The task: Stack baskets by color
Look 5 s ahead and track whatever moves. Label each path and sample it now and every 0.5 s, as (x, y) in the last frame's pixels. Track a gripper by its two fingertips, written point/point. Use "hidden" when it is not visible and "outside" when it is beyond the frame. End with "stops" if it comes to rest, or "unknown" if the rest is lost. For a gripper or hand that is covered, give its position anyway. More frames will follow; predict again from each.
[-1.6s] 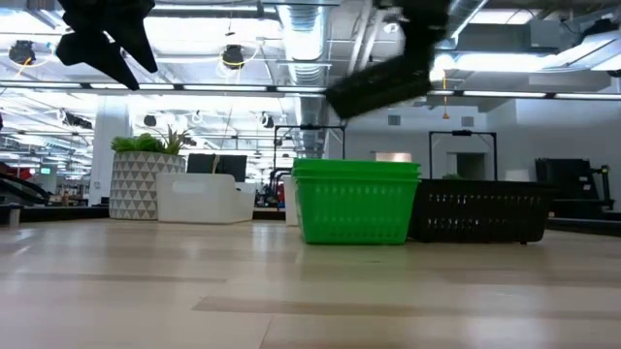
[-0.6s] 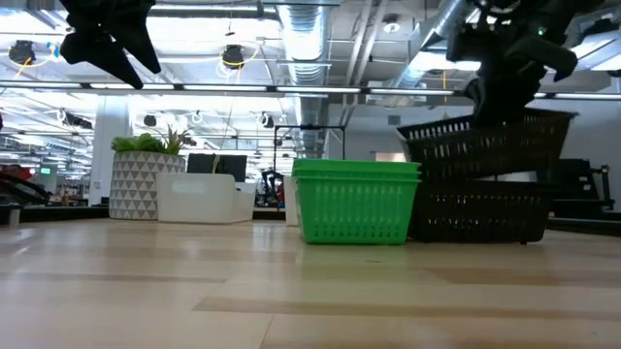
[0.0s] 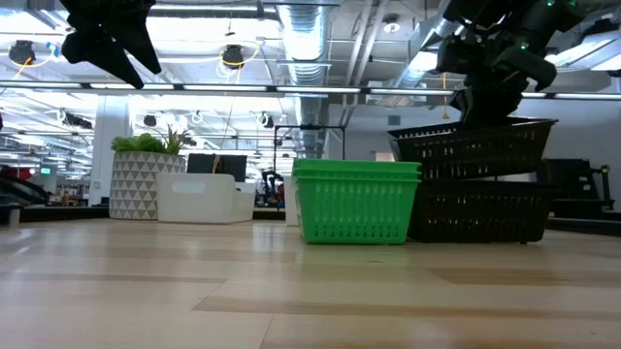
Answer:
black slotted basket: (473, 150) (476, 171) (479, 192) (481, 205) stops
white plastic basket: hidden hidden hidden hidden hidden hidden hidden hidden (411, 136) (375, 135) (339, 135)
robot's left gripper: (142, 86)/(157, 73) (142, 86)/(156, 74) (142, 87)/(156, 74) (148, 83)/(161, 69) (165, 82)/(177, 69) (169, 91)/(181, 79) (169, 93)/(182, 83) (169, 93)/(181, 83) (170, 93)/(182, 82) (172, 90)/(186, 81) (172, 89)/(188, 80)
robot's right gripper: (455, 149)/(455, 149) (456, 162)/(456, 162) (461, 181)/(457, 182) (452, 137)/(447, 140) (432, 150)/(444, 149) (409, 178)/(423, 179) (404, 202)/(417, 201) (418, 200)/(419, 200) (391, 119)/(391, 119) (375, 131)/(375, 131) (368, 155)/(368, 155)

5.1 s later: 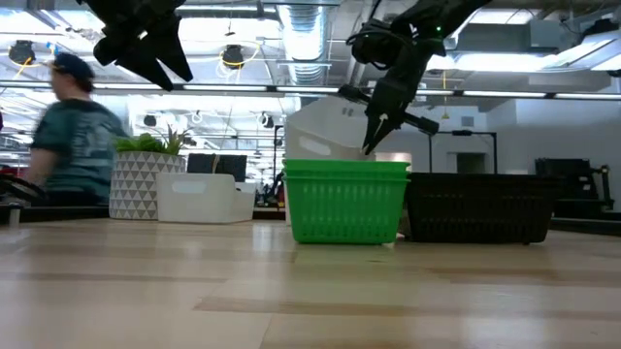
white plastic basket: (332, 135) (329, 138) (327, 141) (324, 144) (323, 154) (318, 147) (319, 143) stops
white plastic basket: (328, 201) (325, 201) (321, 201) (318, 201) stops
robot's right gripper: (366, 154)/(366, 154) (375, 165)/(374, 165) (366, 160)/(364, 159) (367, 158)/(364, 157) (368, 158)/(362, 156) (358, 153)/(352, 151) stops

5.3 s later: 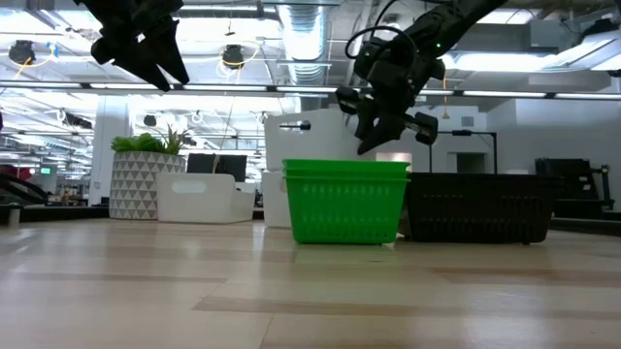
white plastic basket: (317, 142) (314, 152) (311, 165) (311, 176) (312, 181) stops
white plastic basket: (205, 199) (205, 199) (205, 199) (205, 199) (205, 199) (195, 198) (170, 197) (145, 195) (137, 195) (135, 195) (140, 195)
robot's left gripper: (169, 89)/(186, 83) (169, 89)/(185, 83) (169, 89)/(185, 83) (169, 89)/(184, 83) (192, 126)/(208, 124) (203, 166)/(213, 172) (174, 206)/(177, 206) (106, 184)/(77, 182) (97, 143)/(55, 142) (93, 102)/(115, 101) (96, 143)/(113, 151)
robot's right gripper: (356, 153)/(350, 150) (356, 155)/(338, 145) (353, 183)/(346, 180) (352, 161)/(341, 156) (340, 132)/(330, 130) (364, 135)/(354, 138) (365, 134)/(355, 138) (307, 93)/(297, 94) (238, 110)/(229, 105) stops

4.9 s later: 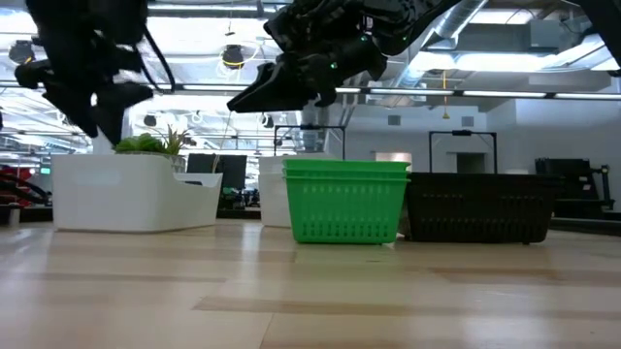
black slotted basket: (481, 205) (481, 205) (481, 205) (486, 205) (493, 205) (500, 205) stops
black slotted basket: (479, 211) (479, 211) (479, 211) (485, 211) (492, 211) (499, 212) stops
stack of green baskets: (346, 201) (346, 201) (346, 201) (354, 185) (368, 182) (376, 195) (376, 202) stops
white plastic basket: (135, 195) (160, 195) (201, 196) (206, 197) (214, 193) (207, 149) (260, 86) (295, 112) (328, 135) stops
robot's left gripper: (97, 136)/(116, 142) (130, 176)/(138, 181) (186, 178)/(191, 178) (183, 178)/(188, 179) (182, 178)/(187, 179) (197, 117)/(201, 115) (187, 16)/(190, 11) (183, 23)/(187, 18) (183, 24)/(187, 19) stops
robot's right gripper: (235, 108)/(228, 107) (240, 115)/(233, 115) (252, 138)/(240, 136) (260, 203)/(244, 196) (261, 207)/(256, 204) (238, 181)/(238, 181) (270, 105)/(270, 105) (340, 113)/(340, 113) (355, 143)/(355, 143) (367, 147)/(367, 147) (365, 143)/(365, 143)

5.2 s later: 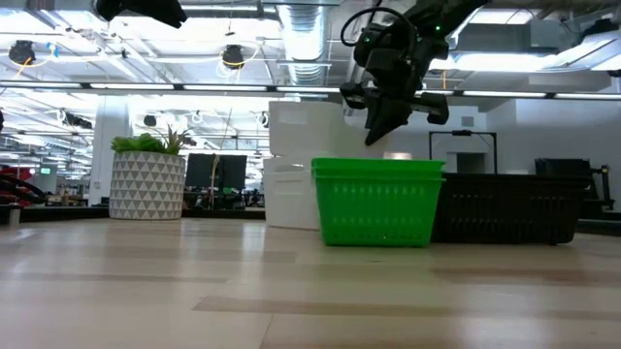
white plastic basket: (326, 134) (327, 164) stops
robot's left gripper: (180, 26)/(184, 22) (180, 26)/(184, 22) (180, 26)/(184, 23) (184, 21)/(188, 18) (195, 11)/(197, 10) (211, 29)/(211, 24) (210, 28)/(207, 21) (202, 22)/(198, 15) (197, 78)/(193, 72) (177, 74)/(172, 68) (167, 119)/(162, 113)
robot's right gripper: (365, 143)/(364, 143) (371, 172)/(369, 172) (377, 172)/(366, 171) (375, 102)/(360, 105) outside outside/(448, 4) outside/(387, 8) outside (475, 1)/(463, 23) (492, 8)/(486, 27) (470, 82)/(468, 94)

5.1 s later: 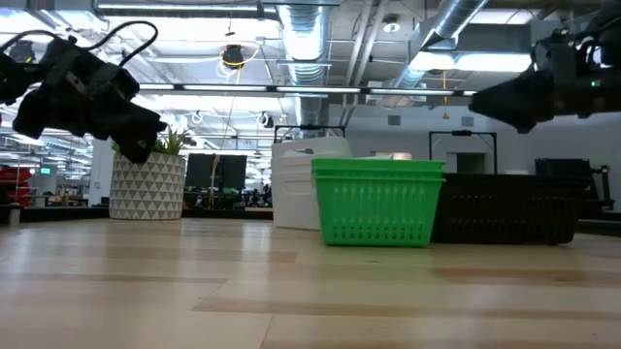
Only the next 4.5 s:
robot's left gripper: (165, 123)/(159, 117) (154, 85)/(147, 77) (130, 56)/(119, 47) (126, 51)/(115, 43) (141, 64)/(133, 57) stops
robot's right gripper: (470, 94)/(467, 105) (471, 112)/(469, 125) stops

